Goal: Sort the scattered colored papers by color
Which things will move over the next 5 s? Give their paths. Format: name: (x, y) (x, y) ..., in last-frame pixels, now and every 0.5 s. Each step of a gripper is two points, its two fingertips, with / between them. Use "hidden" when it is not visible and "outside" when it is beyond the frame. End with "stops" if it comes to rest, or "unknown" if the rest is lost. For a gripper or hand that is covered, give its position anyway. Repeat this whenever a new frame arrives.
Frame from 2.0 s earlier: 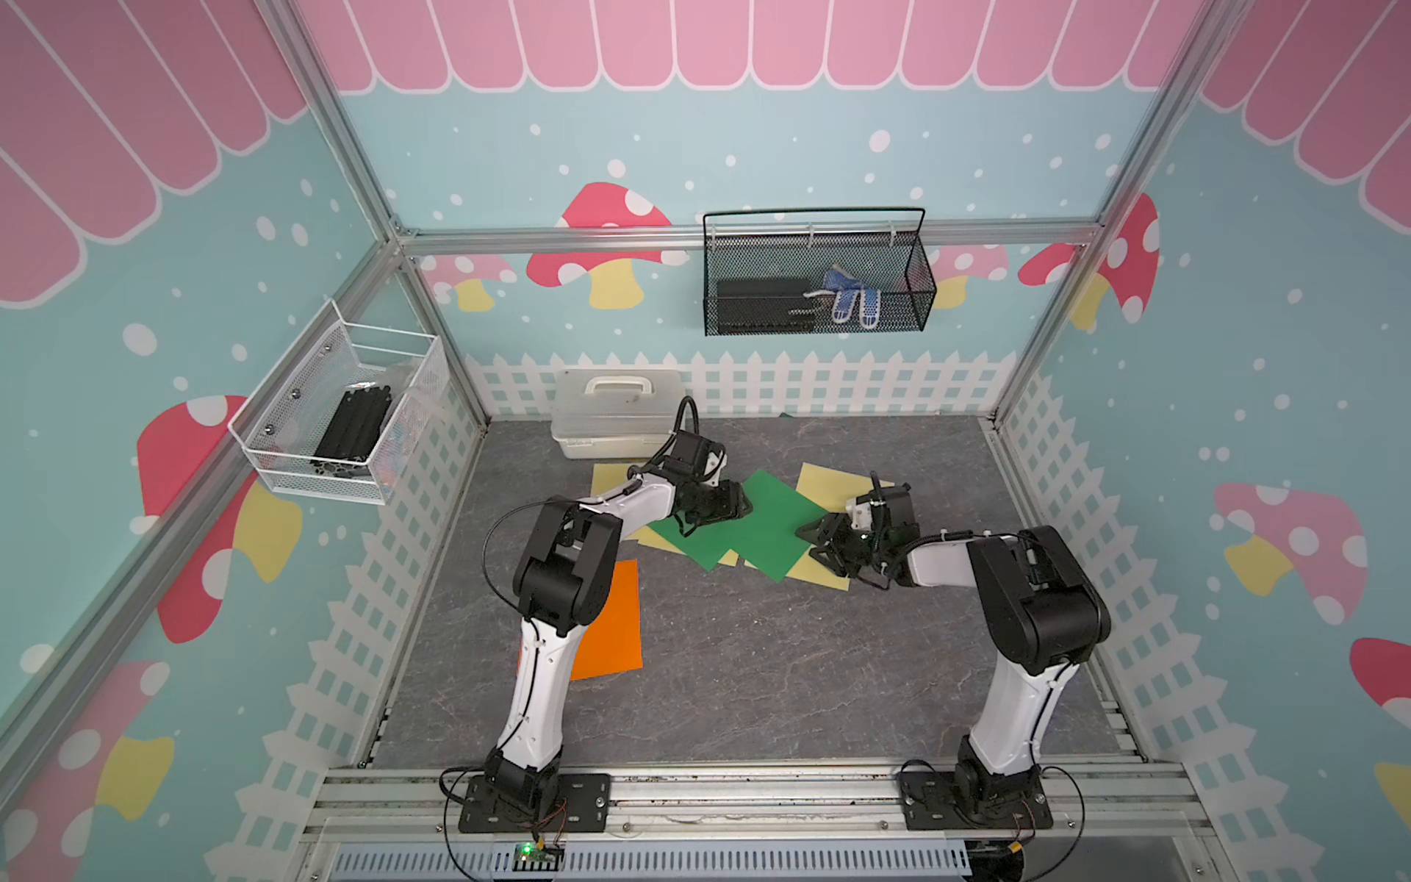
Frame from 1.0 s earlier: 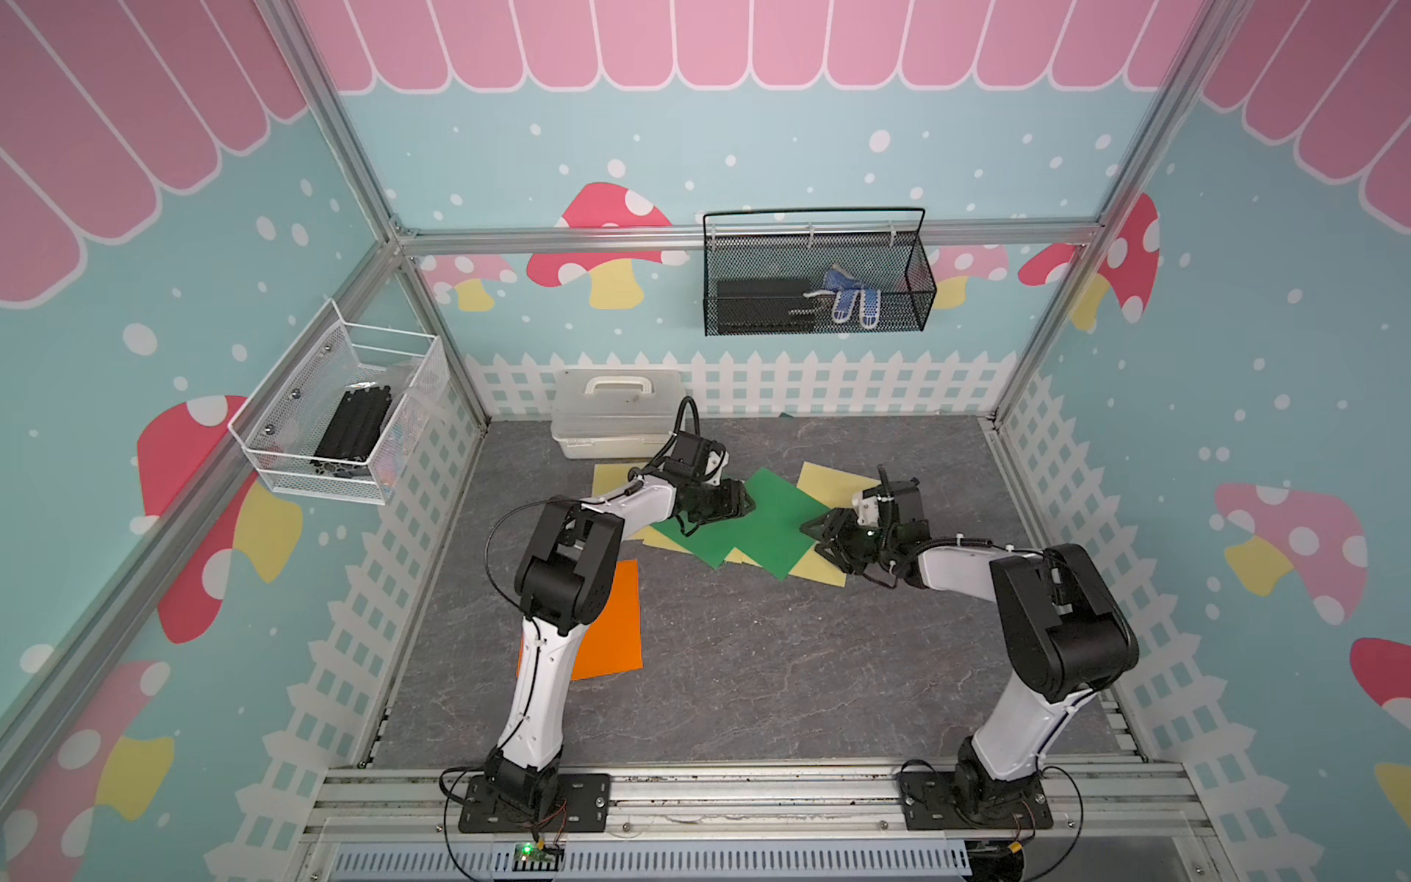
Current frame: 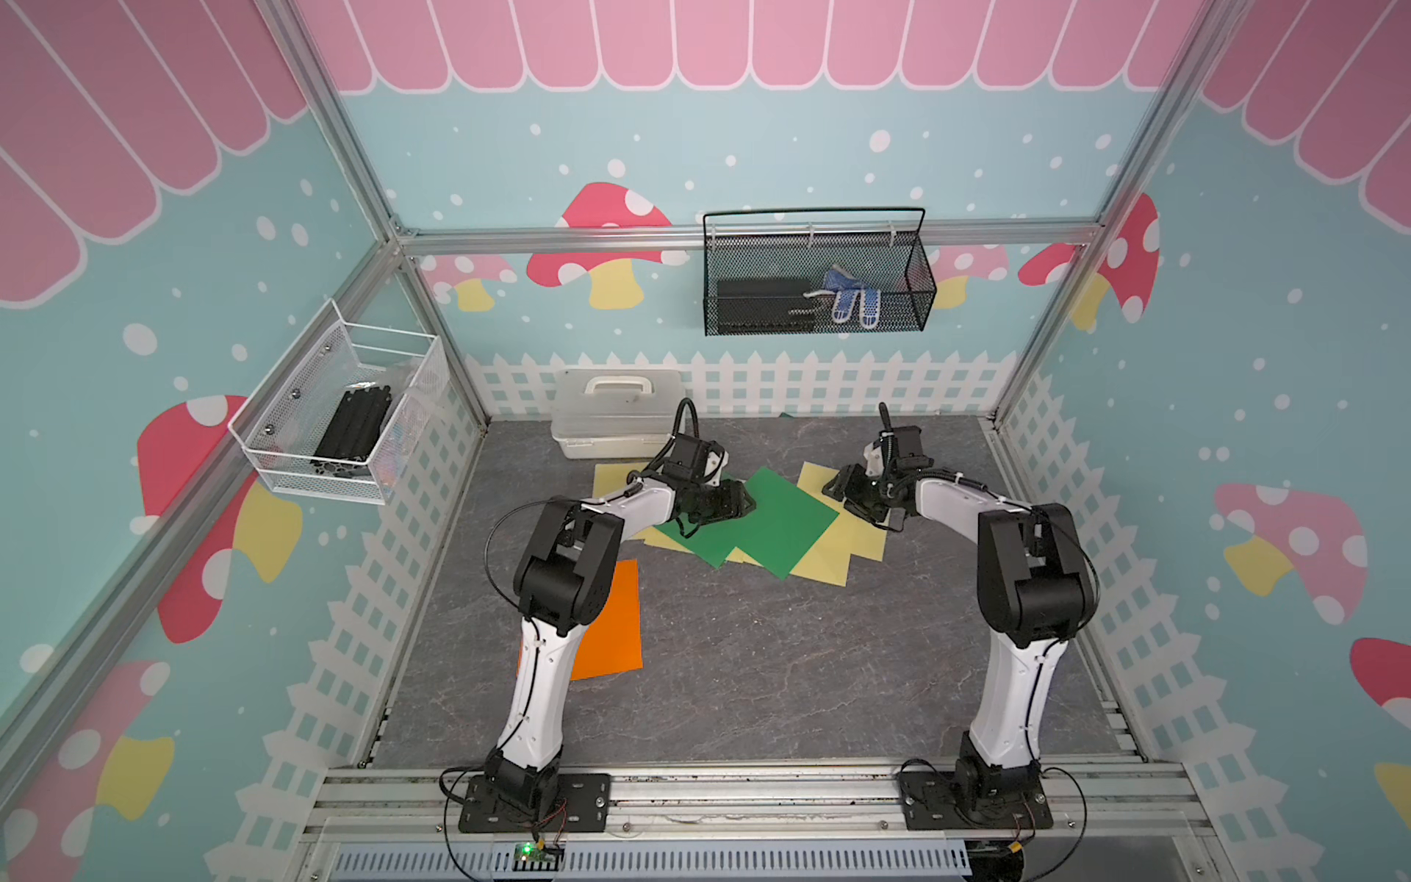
robot's right gripper: (824, 490)/(843, 504) (829, 496)/(849, 509) (825, 497)/(843, 510) (820, 502)/(835, 515) (812, 505)/(826, 520) (819, 516)/(832, 533) (817, 531)/(829, 548) (811, 540)/(823, 558) (806, 534)/(817, 552) (805, 517)/(815, 534) (801, 503)/(809, 518)

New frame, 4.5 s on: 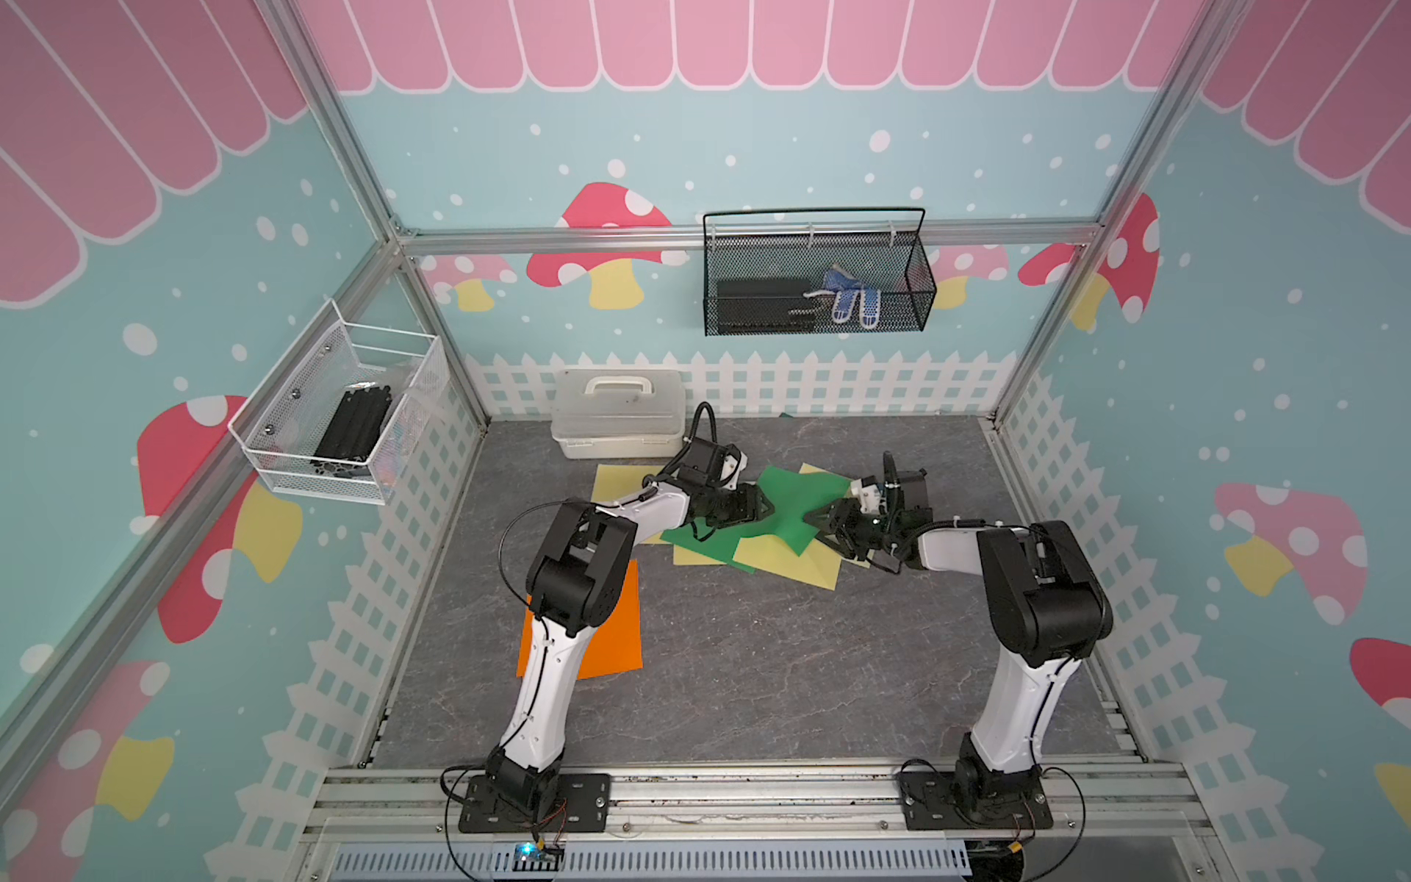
robot's right gripper: (805, 517)/(815, 533) (801, 502)/(809, 517) (795, 491)/(803, 504) (793, 511)/(799, 517) (778, 505)/(786, 513) (782, 507)/(793, 514) (788, 549)/(800, 559) (796, 550)/(809, 560) (799, 546)/(811, 557) (805, 539)/(813, 554) (812, 522)/(818, 535)

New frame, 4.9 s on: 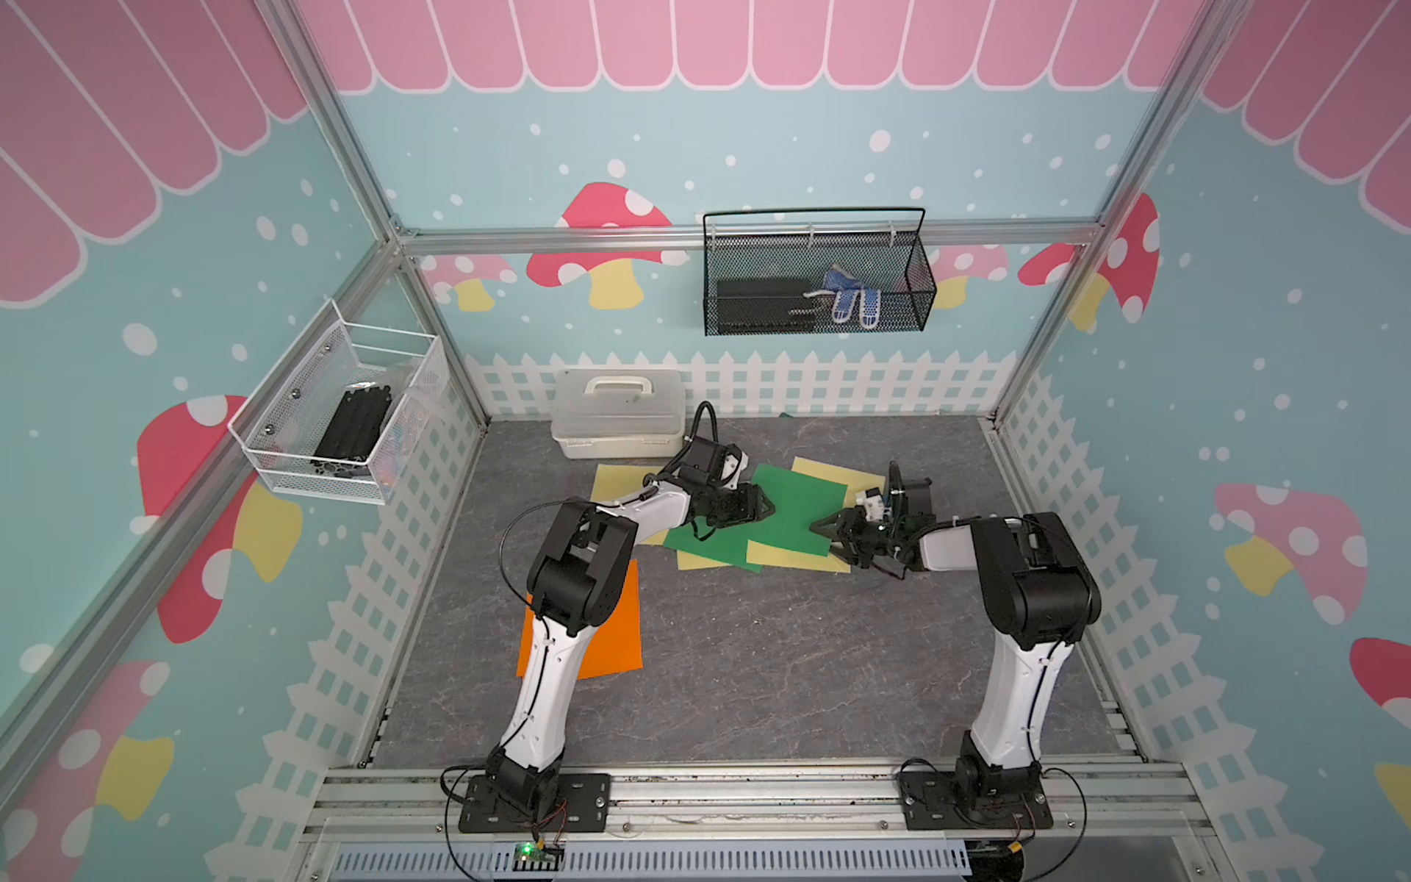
green paper sheet: (791, 509) (791, 507) (791, 503) (782, 501) (756, 549) (745, 611) (736, 647) stops
robot's left gripper: (751, 516)/(774, 511) (751, 517)/(774, 512) (748, 512)/(772, 508) (721, 458)/(749, 455) (684, 470)/(715, 467) (678, 476)/(710, 473) (678, 483)/(710, 479) (677, 489)/(709, 486) stops
robot's right gripper: (812, 526)/(818, 540) (812, 522)/(814, 526) (813, 513)/(813, 514) (795, 494)/(795, 494) (752, 550)/(752, 550) (766, 648)/(767, 648) (769, 654)/(770, 654) (759, 657)/(760, 657) (753, 655)/(759, 663) (762, 657)/(775, 669) (794, 665)/(813, 676)

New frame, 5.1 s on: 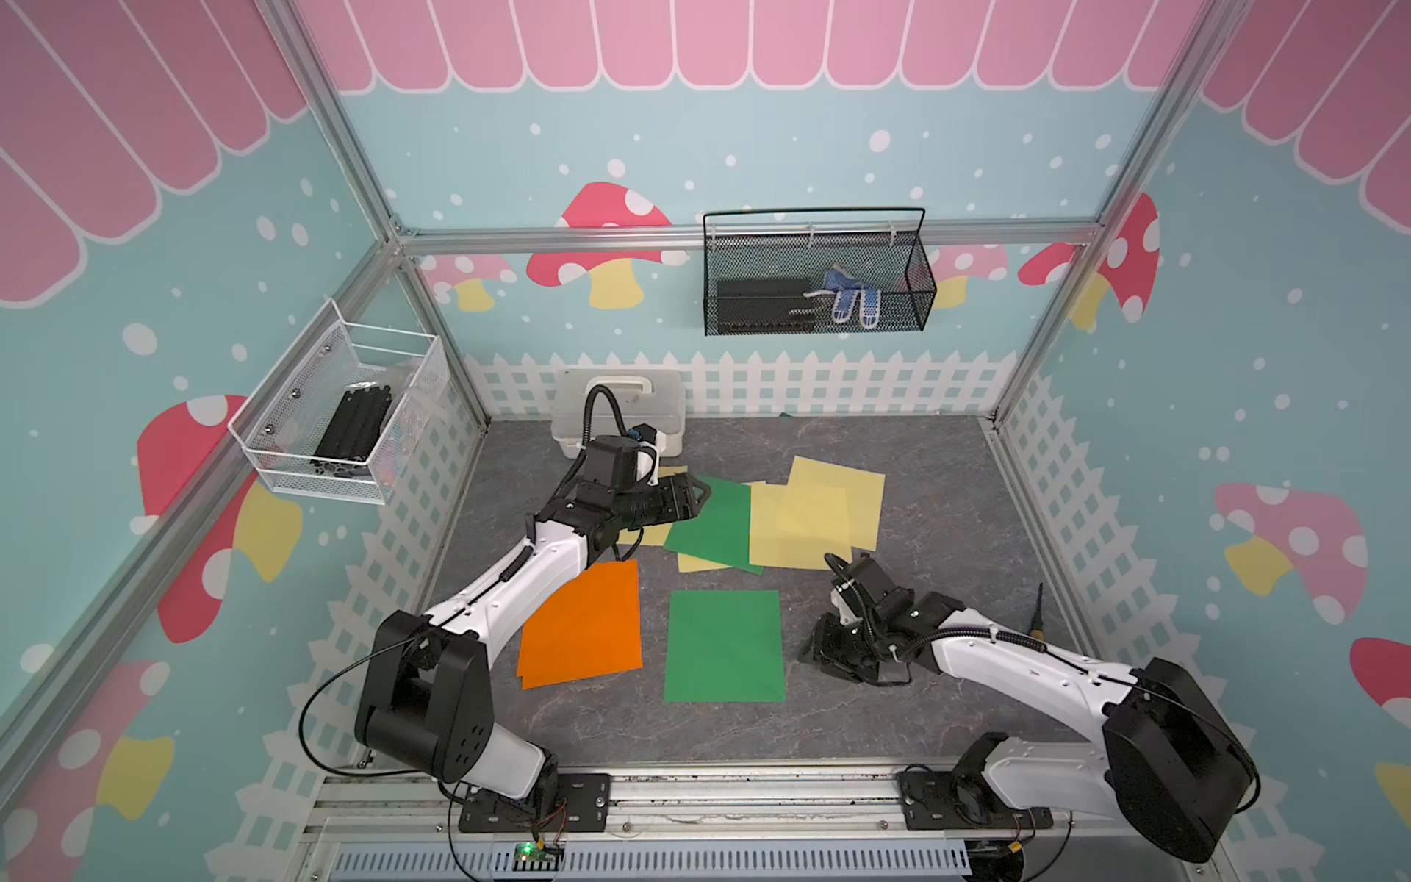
robot's left gripper: (678, 498)/(709, 492) (671, 500)/(697, 487) (671, 513)/(694, 499) (663, 517)/(687, 505) (671, 517)/(694, 506) (683, 519)/(701, 510) (706, 516)/(722, 507) stops
robot's right gripper: (799, 656)/(819, 666) (746, 522)/(754, 524) (720, 514)/(725, 514) (725, 525)/(731, 525) stops

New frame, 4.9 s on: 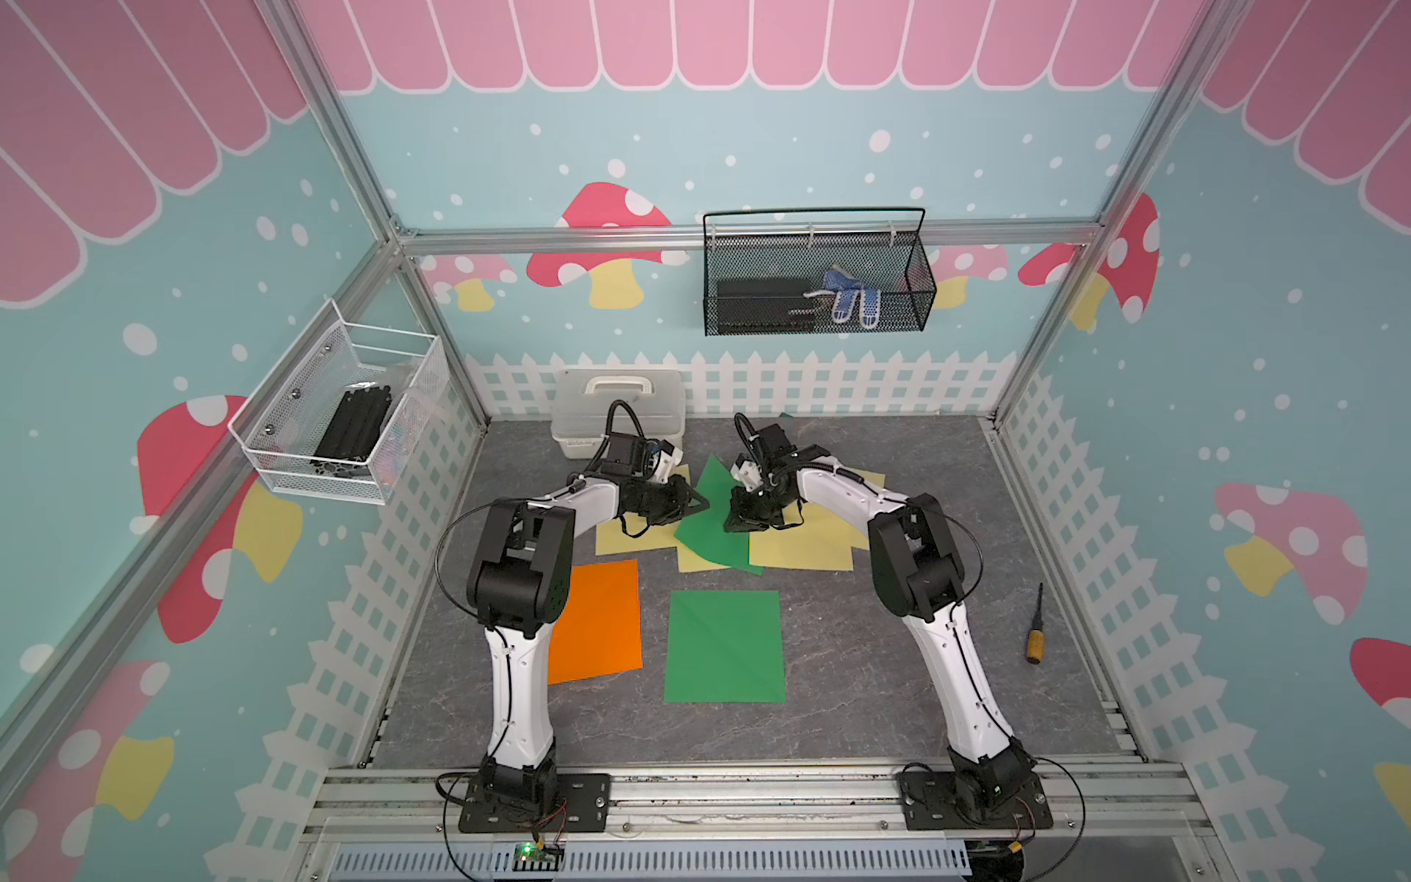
green paper sheet: (723, 516) (723, 516) (715, 498) (707, 468) (707, 451) (712, 434) (713, 415) stops
robot's left gripper: (704, 507)/(708, 505) (702, 510)/(702, 510) (698, 484)/(699, 484) (698, 463)/(699, 462) (706, 450)/(707, 449) (709, 432)/(710, 431) (708, 407)/(708, 407) (704, 413)/(704, 412) (689, 416)/(689, 415) (678, 422)/(679, 422) (664, 419)/(665, 419)
robot's right gripper: (726, 529)/(732, 530) (721, 528)/(735, 530) (729, 490)/(746, 492) (768, 511)/(779, 522) (766, 473)/(764, 486) (766, 452)/(762, 464) (754, 435)/(748, 447) (749, 425)/(743, 435) stops

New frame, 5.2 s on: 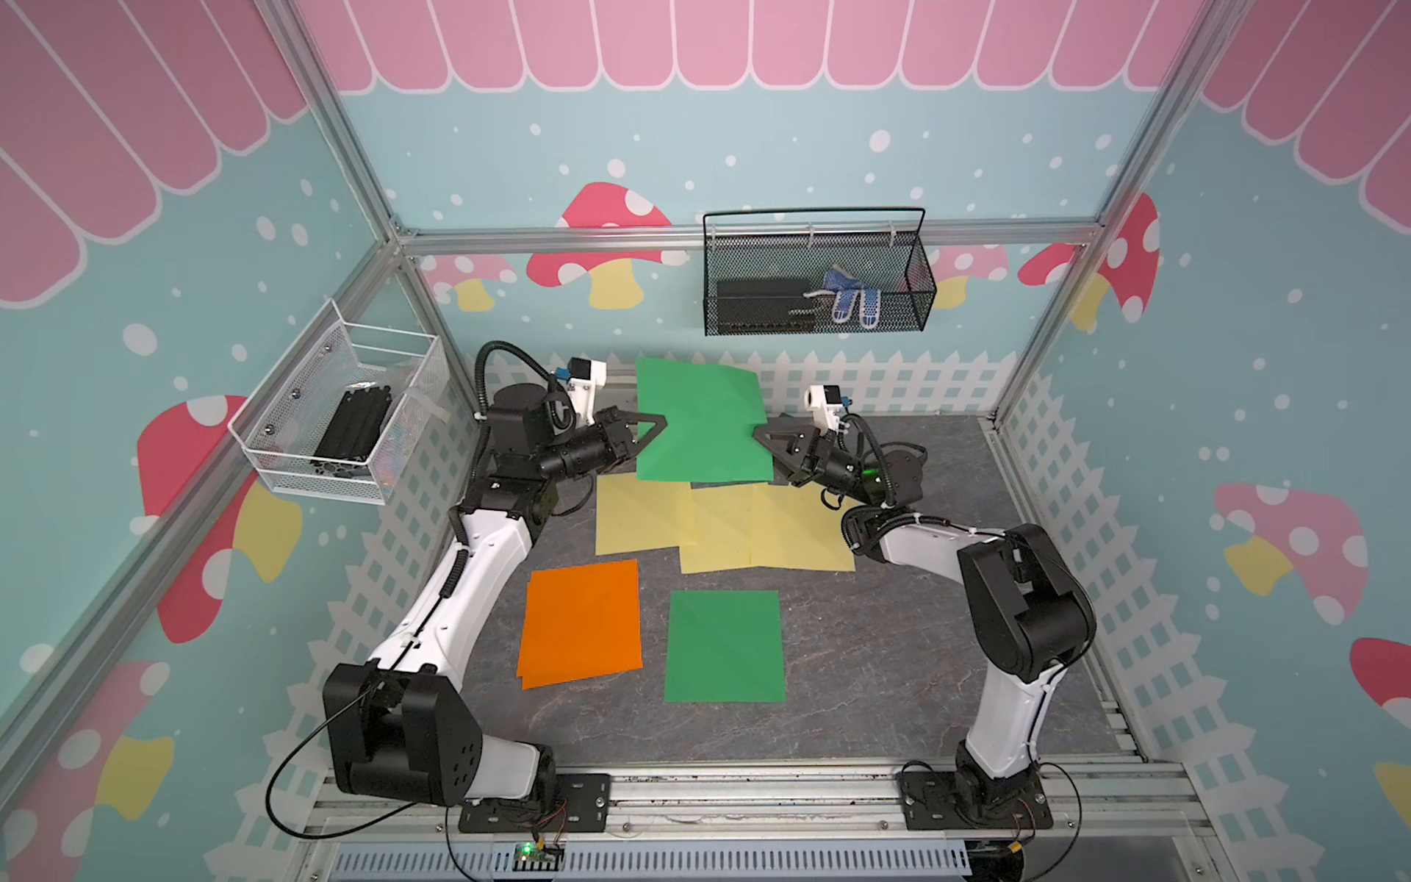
green paper sheet: (703, 421) (705, 428) (712, 481) (705, 548) (713, 588) (719, 620) (722, 634) stops
robot's left gripper: (663, 423)/(664, 422) (666, 429)/(667, 429) (678, 485)/(681, 483) (672, 544)/(686, 537) (659, 566)/(676, 557) stops
robot's right gripper: (756, 430)/(751, 435) (746, 440)/(746, 440) (746, 496)/(746, 496) (741, 545)/(740, 546) (747, 590)/(747, 590) (746, 627)/(746, 627) (749, 624)/(750, 625) (755, 635)/(755, 636) (756, 644)/(756, 644) (754, 642)/(759, 652) (779, 648)/(792, 667)

